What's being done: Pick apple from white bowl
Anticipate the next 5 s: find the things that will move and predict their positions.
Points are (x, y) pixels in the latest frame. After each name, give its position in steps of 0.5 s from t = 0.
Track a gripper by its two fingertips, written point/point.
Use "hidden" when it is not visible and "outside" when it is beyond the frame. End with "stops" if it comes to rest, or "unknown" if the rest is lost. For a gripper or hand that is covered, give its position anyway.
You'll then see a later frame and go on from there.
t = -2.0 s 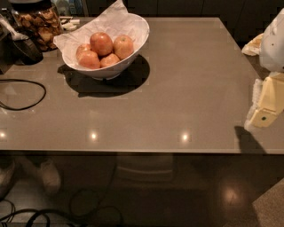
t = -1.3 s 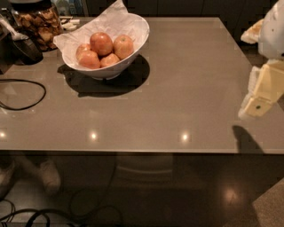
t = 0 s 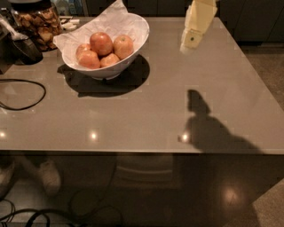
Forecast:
robot gripper: (185, 51)/(190, 35) (176, 44)/(181, 29) (166, 40)/(170, 26) (150, 35)/(154, 23) (143, 34)/(147, 22) (133, 34)/(137, 23) (124, 35)/(128, 24) (124, 36)/(127, 24) (121, 39)/(125, 27) (119, 42)/(123, 29) (118, 43)/(122, 30)

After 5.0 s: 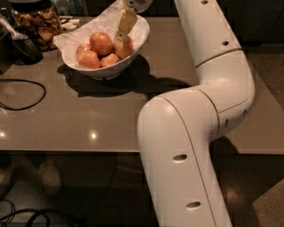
robot gripper: (118, 43)/(122, 30) (119, 44)/(122, 31) (122, 47)/(124, 33) (125, 51)/(125, 35) (127, 53)/(127, 36) (126, 53)/(126, 37) (125, 54)/(125, 37) stops

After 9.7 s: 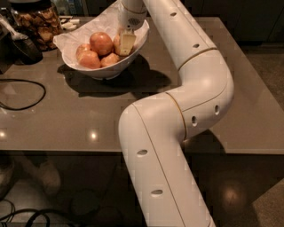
red-yellow apple: (123, 45) (124, 44) (122, 43) (120, 42) (115, 42) (114, 43) (112, 44) (111, 43) (110, 39) (109, 34) (104, 29)
robot gripper: (124, 55)/(123, 41) (124, 55)/(123, 40) (122, 54)/(122, 39) (119, 53)/(119, 38) (115, 51)/(115, 37) (113, 52)/(114, 37) (112, 53)/(112, 38) (111, 52)/(111, 37) (111, 48)/(110, 33) (111, 44)/(109, 29) (106, 41)/(104, 24)

